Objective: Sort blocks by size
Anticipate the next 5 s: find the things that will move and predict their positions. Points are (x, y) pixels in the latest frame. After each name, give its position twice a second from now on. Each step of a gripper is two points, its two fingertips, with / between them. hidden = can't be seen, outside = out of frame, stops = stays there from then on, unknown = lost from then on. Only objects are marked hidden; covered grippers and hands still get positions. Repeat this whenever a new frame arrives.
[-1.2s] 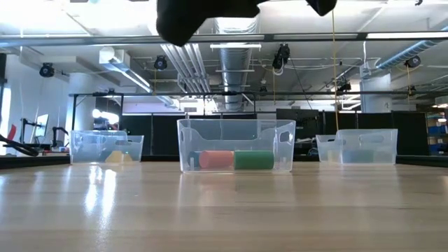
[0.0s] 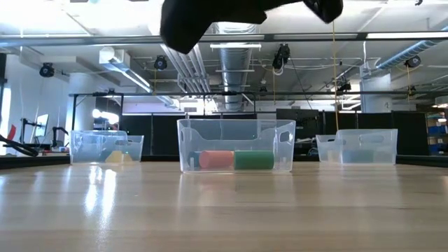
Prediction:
left gripper: outside outside (146, 28)/(143, 30) (137, 104)/(133, 105) (121, 147)/(117, 147) (122, 158)/(117, 158) (127, 146)/(118, 148) (143, 92)/(138, 100) (147, 56)/(151, 69) (125, 28)/(135, 44) (101, 17)/(117, 37)
right gripper: outside outside outside outside outside outside outside (242, 21)/(253, 40) (214, 66)/(217, 73) (277, 46)/(278, 51) (347, 32)/(346, 37)

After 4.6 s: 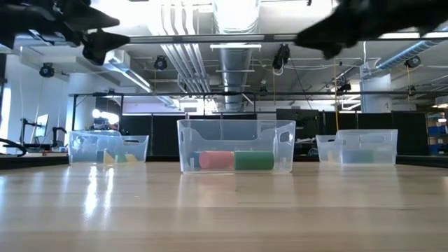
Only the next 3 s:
left gripper: (120, 22)/(130, 39) (96, 15)/(113, 36) (113, 55)/(122, 71) (114, 70)/(118, 77) (111, 55)/(112, 59) stops
right gripper: (295, 39)/(295, 43) (360, 31)/(359, 36) (365, 55)/(366, 59) (363, 40)/(363, 44) (363, 50)/(363, 54) stops

